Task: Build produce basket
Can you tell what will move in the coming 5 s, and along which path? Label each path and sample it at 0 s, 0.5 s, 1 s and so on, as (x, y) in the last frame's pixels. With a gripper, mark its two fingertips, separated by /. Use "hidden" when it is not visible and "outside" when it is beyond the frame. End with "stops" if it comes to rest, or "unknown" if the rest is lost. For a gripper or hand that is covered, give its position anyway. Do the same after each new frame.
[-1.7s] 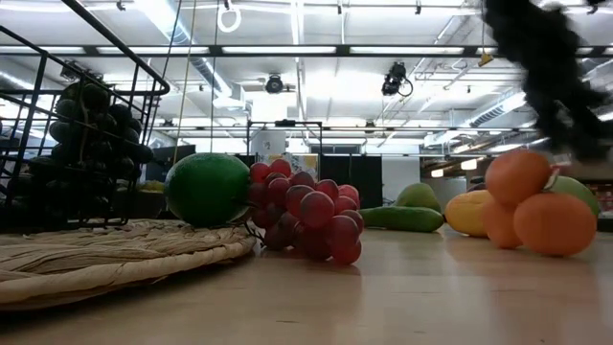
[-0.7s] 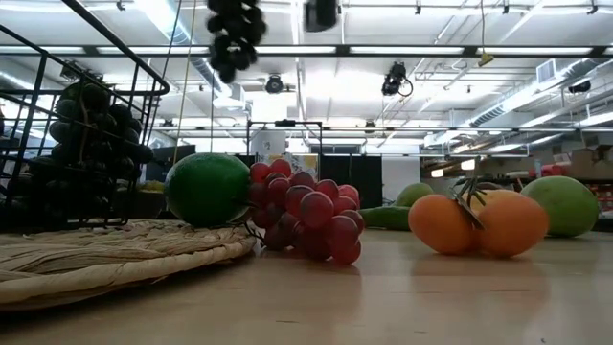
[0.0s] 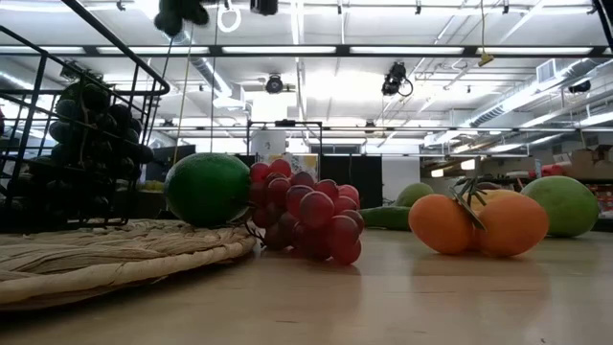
dark grape bunch: (180, 2) hidden hidden hidden hidden hidden hidden (190, 17) (137, 10) (70, 40) (11, 192)

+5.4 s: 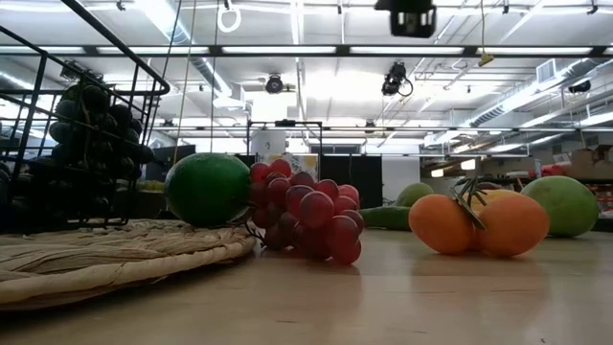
tangerine cluster: (479, 222) (482, 220) (486, 218) (496, 220) (500, 221) (500, 221) (500, 221) (494, 216) (479, 201) (347, 67) (297, 15)
robot's right gripper: outside/(383, 6) (487, 31)/(477, 72) (484, 148)/(484, 174) (476, 154)/(477, 168) (482, 162)/(482, 162) (494, 144)/(496, 153) (447, 148)/(463, 168) (471, 173)/(480, 183) (460, 170)/(460, 171) (336, 33)/(337, 35) (316, 4)/(317, 6)

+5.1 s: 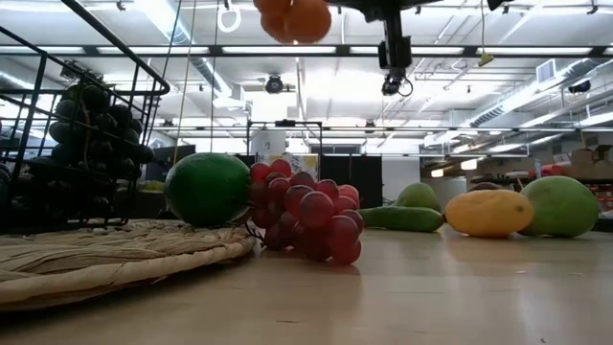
tangerine cluster: (293, 10) (296, 6) (299, 2) (296, 0) (287, 0) hidden hidden (6, 140) stops
robot's right gripper: outside outside outside outside outside outside/(316, 30) (314, 20)/(322, 50) (315, 46)/(324, 72) (350, 120)/(364, 137) (390, 154)/(403, 165) (397, 171)/(420, 186)

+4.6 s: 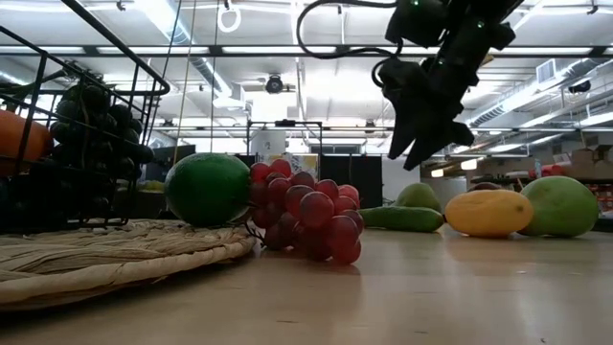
green cucumber: (397, 218) (397, 218) (397, 218) (395, 218) (393, 218) (363, 117) (340, 36) hidden hidden hidden hidden
green mango: (557, 207) (557, 207) (557, 207) (575, 207) (592, 207) stops
dark purple fruit: (488, 207) (488, 207) (488, 207) (505, 207) (522, 208) stops
robot's right gripper: (392, 157)/(406, 167) (403, 178)/(427, 193) (397, 187)/(421, 199) (402, 211)/(426, 221) (389, 222)/(408, 227) (387, 207)/(396, 215) outside/(357, 17) outside outside outside outside

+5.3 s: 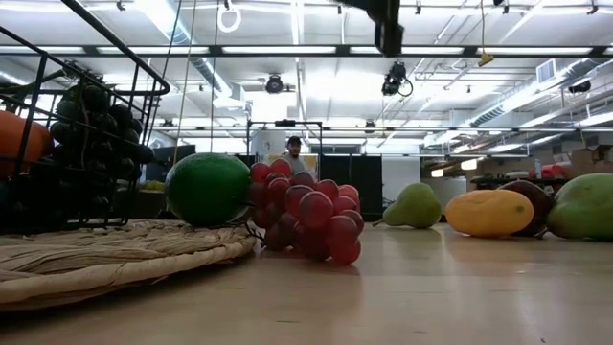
robot's right gripper: outside (327, 8)/(332, 38) (324, 15)/(329, 43) (331, 43)/(340, 69) (440, 129)/(454, 144) (536, 145)/(548, 149) (568, 140)/(596, 145) outside outside outside outside

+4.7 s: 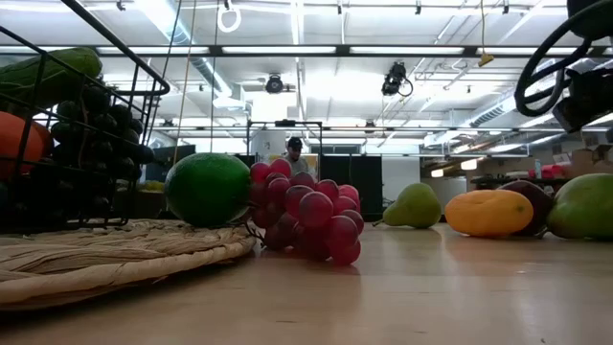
robot's right gripper: outside outside outside outside outside/(424, 46) outside outside stops

